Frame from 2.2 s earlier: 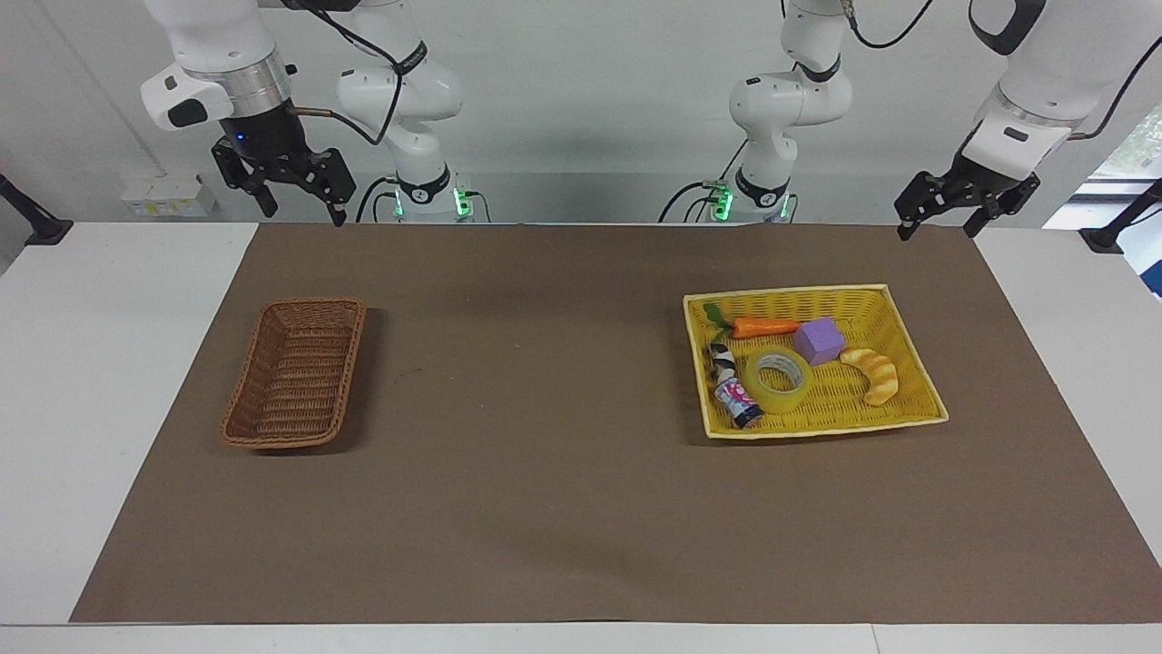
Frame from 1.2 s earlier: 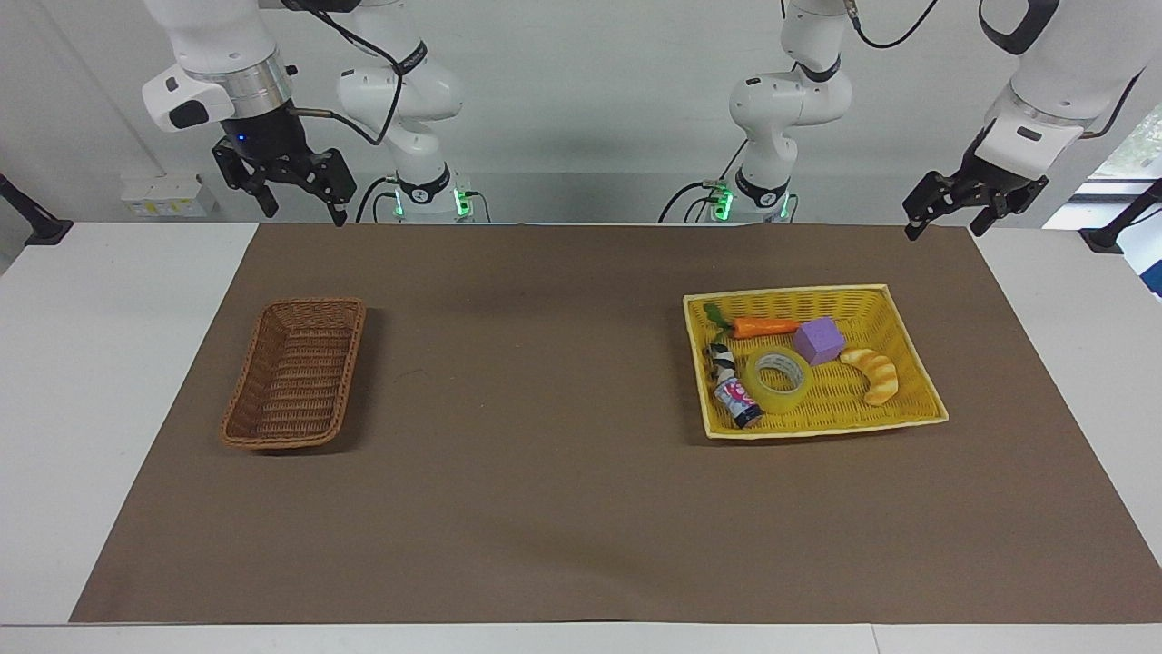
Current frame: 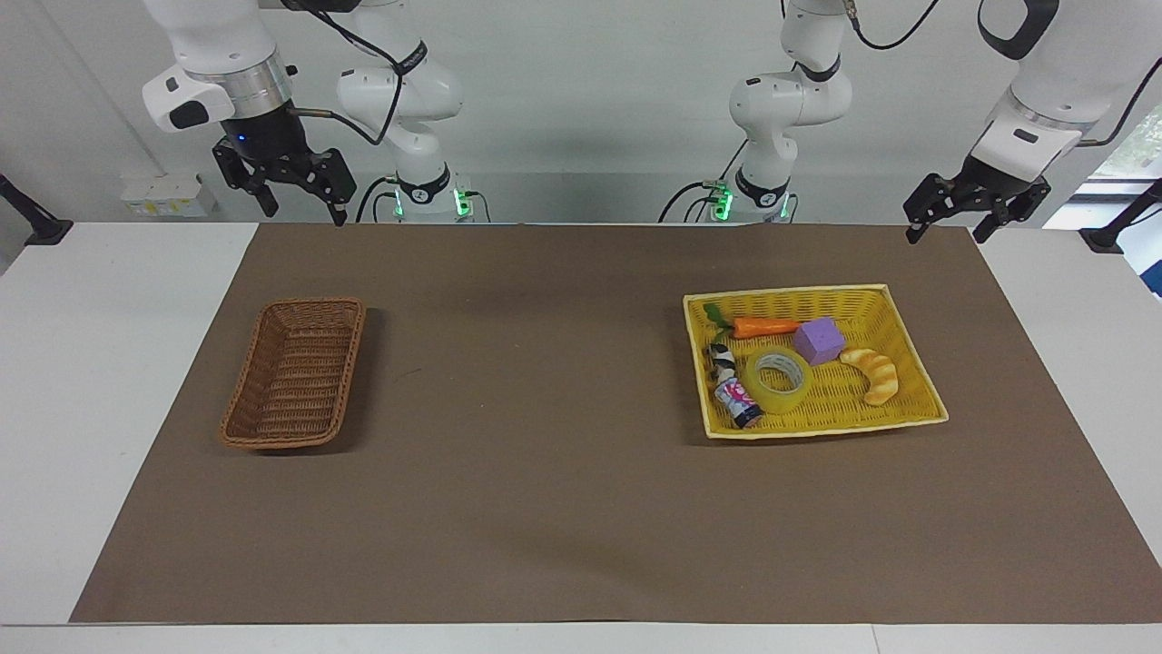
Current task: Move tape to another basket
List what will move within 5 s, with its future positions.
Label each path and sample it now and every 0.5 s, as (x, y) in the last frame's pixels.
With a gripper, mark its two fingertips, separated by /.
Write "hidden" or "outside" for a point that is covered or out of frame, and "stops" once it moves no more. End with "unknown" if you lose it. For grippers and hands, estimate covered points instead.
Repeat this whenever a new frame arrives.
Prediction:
yellow tape roll: (777, 378) (777, 378) (777, 378) (777, 378) (777, 377) (780, 370) (799, 357) (754, 350) (648, 317) (583, 292) (561, 283)
robot's left gripper: (921, 237)/(986, 240) (912, 245)/(972, 265) (905, 305)/(959, 326) (816, 365)/(864, 378) (792, 376)/(815, 380) (797, 378)/(809, 379) (823, 362)/(836, 363) (766, 352)/(778, 352) (655, 318)/(667, 320) (583, 293)/(594, 297) (575, 289)/(586, 294)
robot's right gripper: (275, 211)/(339, 220) (275, 211)/(339, 219) (276, 211)/(340, 219) (275, 211)/(339, 219) (275, 211)/(339, 219) (275, 211)/(339, 219) (309, 215)/(371, 216) (409, 244)/(470, 234) (502, 273)/(556, 258) (528, 287)/(579, 273) (542, 284)/(558, 279)

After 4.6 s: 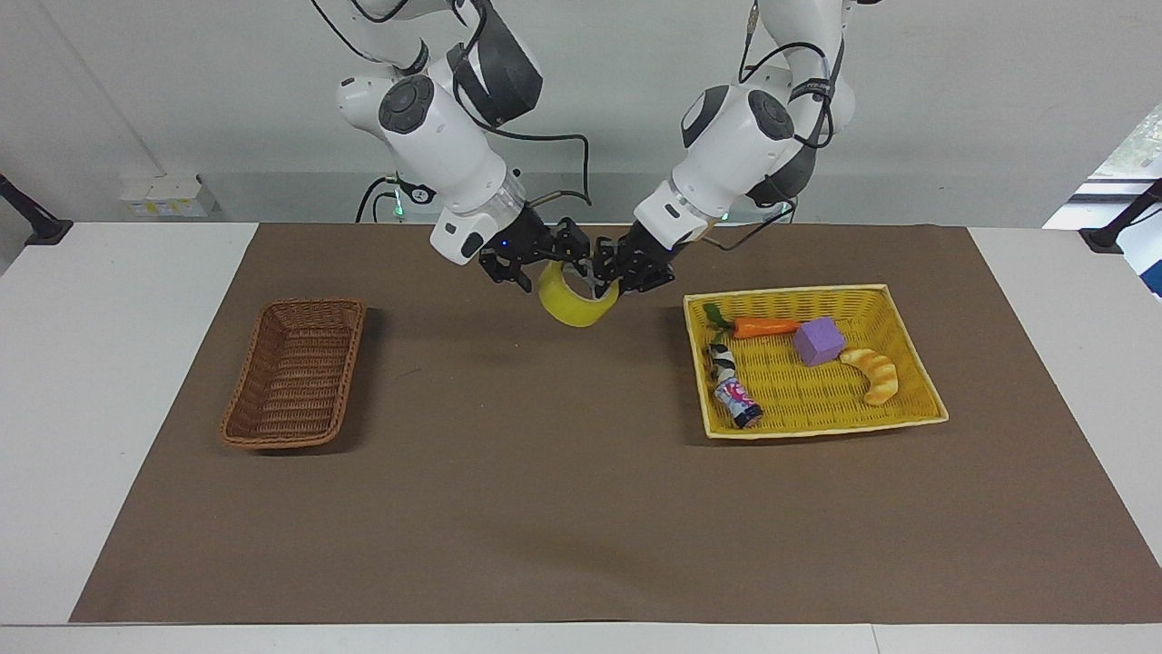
yellow tape roll: (577, 291) (554, 280) (472, 252) (375, 238) (312, 301) (291, 340) (296, 352) (300, 361) (290, 369) stops
robot's left gripper: (579, 292)/(590, 296) (573, 286)/(586, 292) (578, 267)/(612, 280) (649, 313)/(688, 318) (780, 342)/(831, 339) (868, 313)/(924, 315) (905, 276)/(970, 277) (901, 262)/(965, 263) stops
robot's right gripper: (530, 287)/(574, 274) (541, 280)/(545, 279) (480, 261)/(480, 261) (365, 239)/(365, 239) (305, 307)/(305, 307) (292, 347)/(292, 347) (298, 360)/(298, 360) (291, 361)/(310, 359) (235, 365)/(273, 358) (258, 356)/(313, 357) (305, 303)/(361, 311)

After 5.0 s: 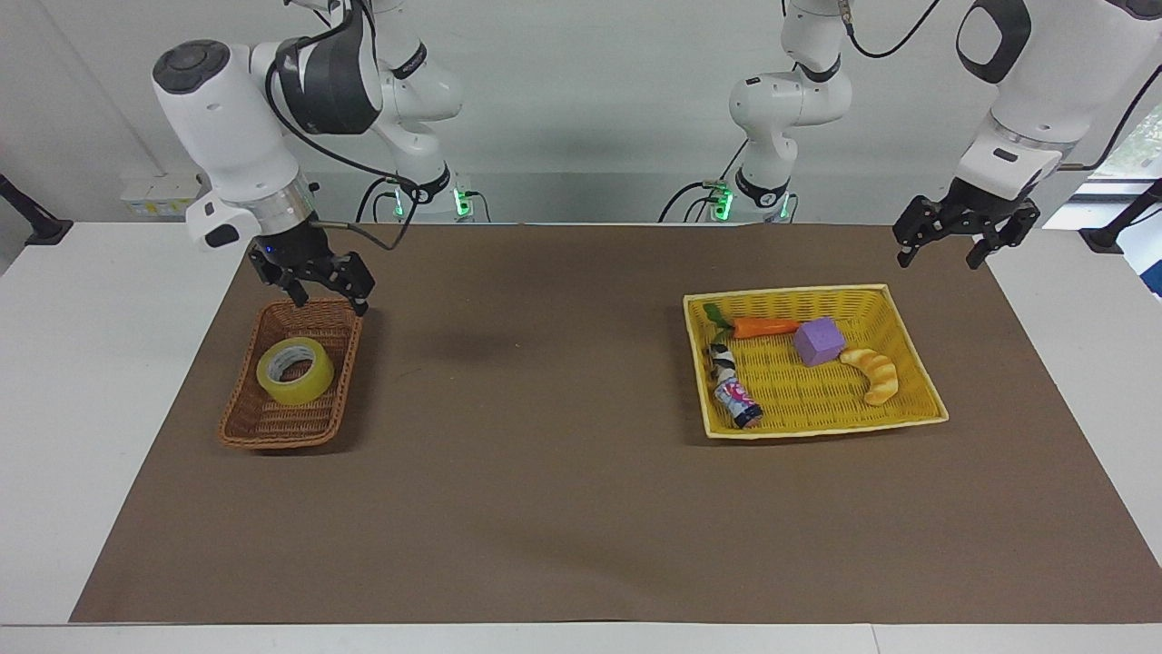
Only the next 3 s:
robot's right gripper: (305, 303)/(361, 311) (270, 217)/(329, 226) (264, 205)/(326, 215) (264, 186)/(327, 193) (264, 188)/(328, 195) stops

